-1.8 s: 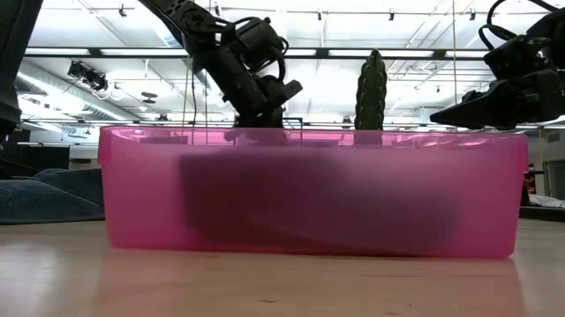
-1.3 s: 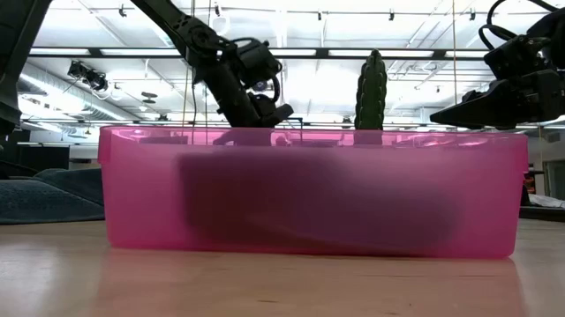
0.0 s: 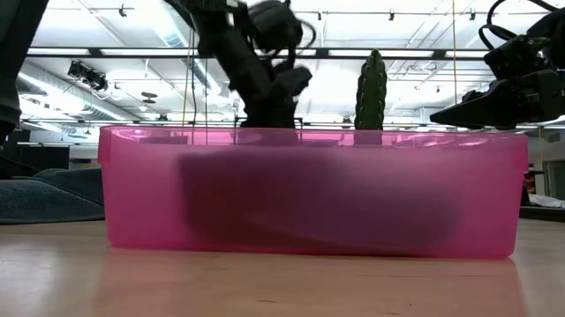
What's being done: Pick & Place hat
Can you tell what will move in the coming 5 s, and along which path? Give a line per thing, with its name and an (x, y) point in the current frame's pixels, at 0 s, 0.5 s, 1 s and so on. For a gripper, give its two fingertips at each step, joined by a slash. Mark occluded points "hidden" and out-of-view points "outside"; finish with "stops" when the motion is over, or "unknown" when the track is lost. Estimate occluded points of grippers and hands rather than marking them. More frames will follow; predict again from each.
left gripper: (279, 156)/(290, 153) (274, 151)/(286, 148) (274, 144)/(286, 142) (268, 151)/(283, 149) (260, 161)/(279, 159) (252, 171)/(275, 170) (251, 178)/(272, 176) (252, 178)/(269, 177) (254, 178)/(268, 176) (255, 180)/(266, 178) (244, 179)/(254, 177)

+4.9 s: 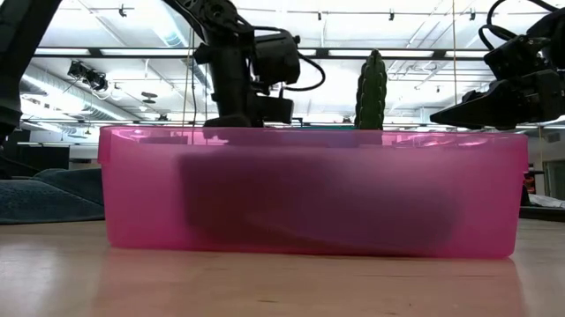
folded blue denim garment: (60, 197) (60, 197) (60, 197) (60, 197) (60, 197) (60, 197) (60, 197) (60, 197) (60, 197) (60, 197) (65, 178)
left gripper: (244, 183)/(254, 180) (244, 165)/(254, 162) (265, 139)/(273, 138) (256, 171)/(264, 169) (249, 173)/(257, 171) (230, 137)/(238, 135) (189, 117)/(202, 114) (122, 126)/(143, 124) (54, 136)/(84, 134) (57, 175)/(82, 168) (54, 158)/(62, 156)

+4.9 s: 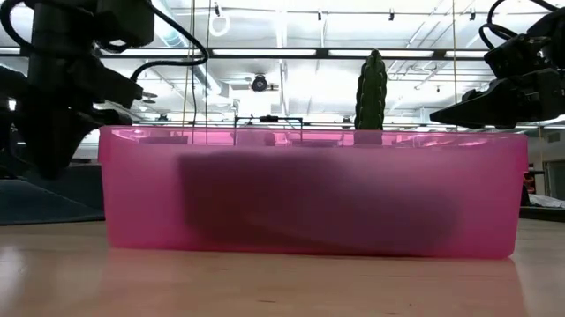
folded blue denim garment: (60, 195) (85, 108) (169, 76) (250, 66) (274, 98) (264, 124) (253, 132) (245, 136) stops
translucent pink plastic bin: (312, 191) (312, 191) (312, 191) (312, 191) (307, 191) (300, 191) (280, 191) (259, 190) stops
left gripper: (49, 179)/(56, 176) (77, 77)/(85, 76) (152, 52)/(160, 49) (220, 44)/(227, 40) (242, 80)/(250, 77) (241, 112)/(249, 109) (233, 120)/(250, 110) (211, 108)/(238, 90) (185, 75)/(203, 68) (155, 75)/(166, 75) (131, 126)/(141, 126)

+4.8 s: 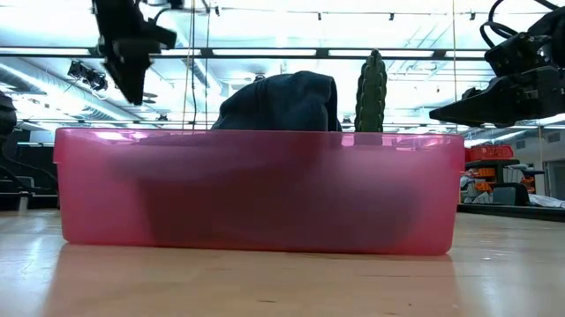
left gripper: (134, 104)/(141, 105) (125, 159)/(139, 158) (125, 179)/(150, 177) (124, 192)/(146, 190) (130, 190)/(140, 189) (158, 149)/(164, 147) (207, 111)/(212, 109) (247, 136)/(253, 133) (271, 166)/(278, 163) (272, 161)/(285, 158) (259, 127)/(277, 121)

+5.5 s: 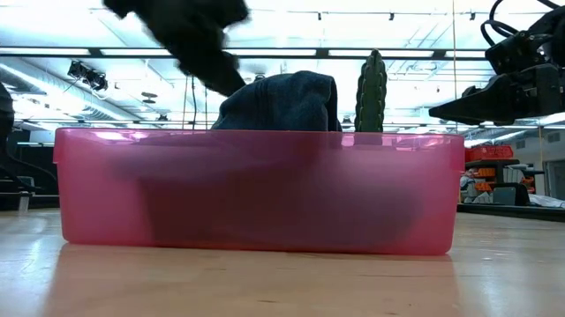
left gripper: (232, 100)/(250, 90) (170, 94)/(204, 72) (138, 99)/(177, 69) (126, 99)/(162, 63) (123, 103)/(158, 70) (124, 111)/(159, 84) stops

